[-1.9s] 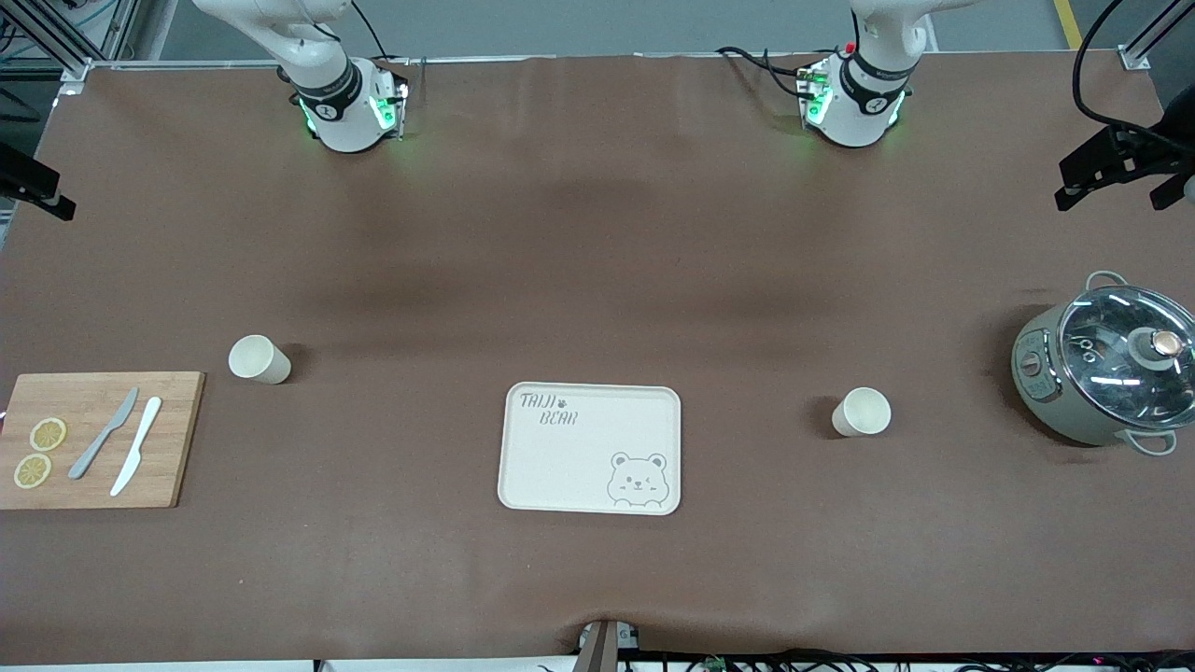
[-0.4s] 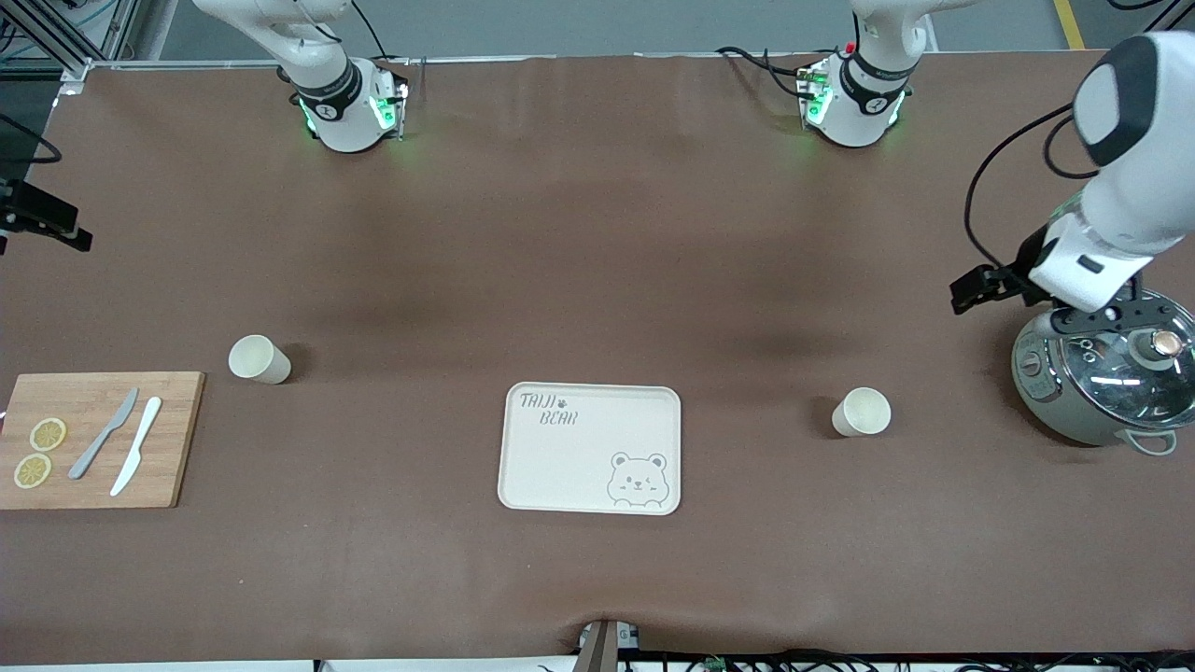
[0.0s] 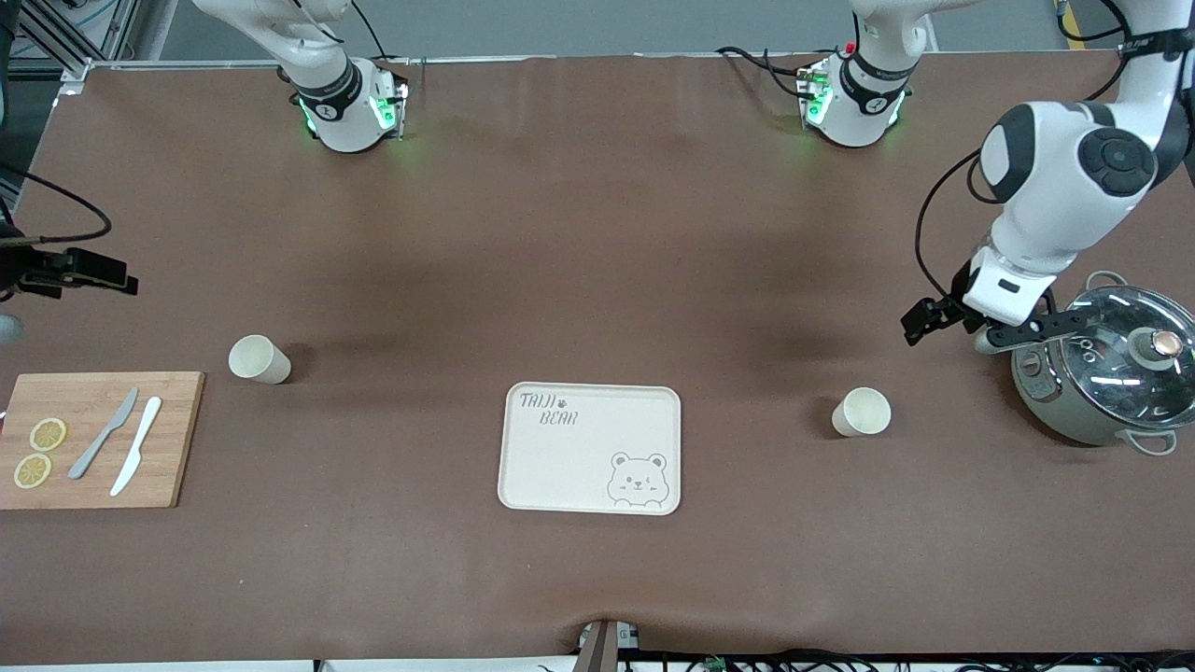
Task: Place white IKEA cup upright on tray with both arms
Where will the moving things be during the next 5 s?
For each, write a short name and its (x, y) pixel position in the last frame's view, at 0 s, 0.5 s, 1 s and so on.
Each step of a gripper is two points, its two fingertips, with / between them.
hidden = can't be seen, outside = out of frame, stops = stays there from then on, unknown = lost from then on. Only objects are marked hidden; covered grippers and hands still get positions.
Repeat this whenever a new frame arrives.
white cup: (260, 358) (260, 358) (260, 358) (260, 358) (260, 358) (260, 358) (258, 358) (251, 358) (244, 357) (276, 365) (353, 382)
white cup: (861, 413) (861, 413) (861, 413) (861, 413) (853, 408) (840, 402) (811, 400) (742, 408) (673, 416) (636, 421) (631, 422)
robot's left gripper: (912, 341)/(965, 329) (889, 378)/(926, 369) (882, 405)/(916, 396) (875, 406)/(892, 402) (872, 404)/(873, 404) (855, 407)/(856, 407) (838, 395)/(839, 395) (745, 399)/(747, 398) (669, 412)/(671, 411) (649, 419)/(658, 413) (665, 438)/(707, 415)
robot's right gripper: (61, 289)/(132, 286) (91, 309)/(156, 307) (120, 327)/(179, 327) (154, 337)/(208, 338) (188, 342)/(234, 344) (209, 348)/(239, 350) (233, 350)/(244, 351) (237, 353)/(238, 353) (220, 349)/(221, 349) (238, 360)/(239, 361) (331, 371)/(331, 371)

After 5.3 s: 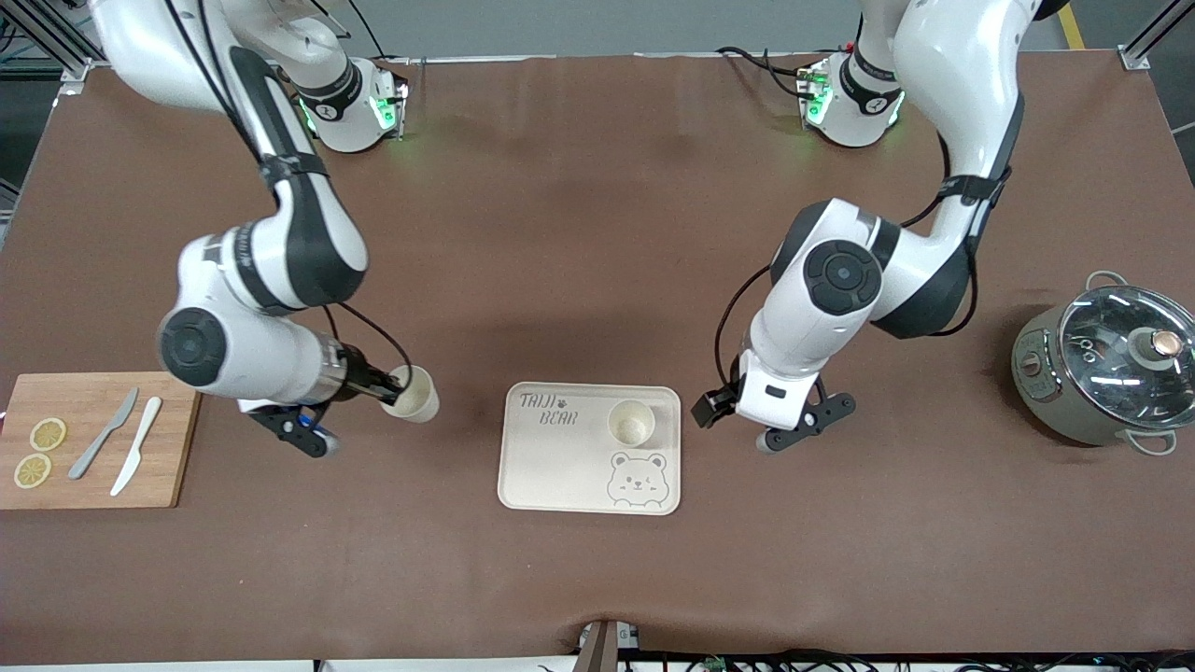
white cup: (411, 394) (495, 420) (523, 413) stops
robot's left gripper: (707, 420)/(757, 395) (770, 405)/(824, 378) (856, 372)/(918, 348) (968, 342)/(1039, 325) (1064, 312)/(1145, 300) (1103, 290)/(1191, 279) (1117, 269)/outside (1120, 250)/outside (1083, 226)/(1168, 216) (1045, 207)/(1126, 200) (1015, 213)/(1094, 206)
robot's right gripper: (394, 382)/(394, 382) (480, 406)/(481, 407) (509, 403)/(509, 403) (520, 397)/(524, 400) (491, 391)/(529, 414) (400, 379)/(447, 411) (308, 369)/(362, 396) (214, 344)/(276, 359) (69, 318)/(141, 318) (10, 268)/(89, 267) (4, 257)/(86, 249)

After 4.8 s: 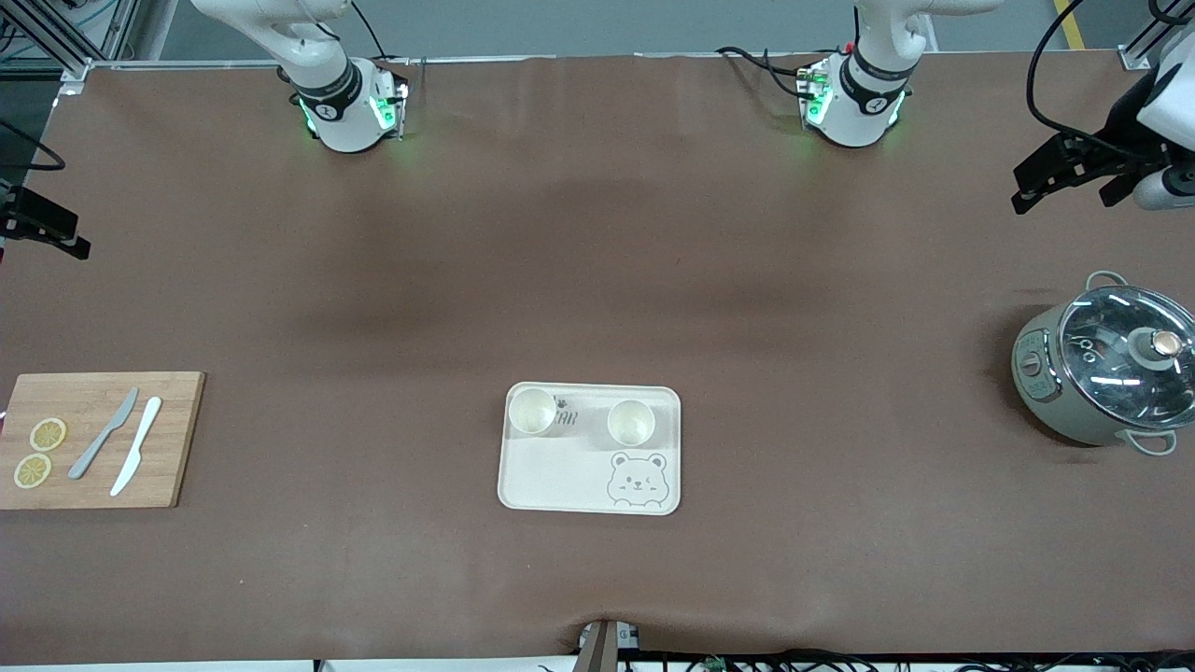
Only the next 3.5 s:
robot's left gripper: (1019, 208)/(1099, 201) (1011, 223)/(1089, 216) (1001, 234)/(1080, 229) (990, 239)/(1070, 235) (993, 239)/(1073, 235) (1004, 237)/(1084, 232) stops
robot's right gripper: (4, 258)/(85, 252) (20, 249)/(100, 240) (20, 243)/(100, 233) stops

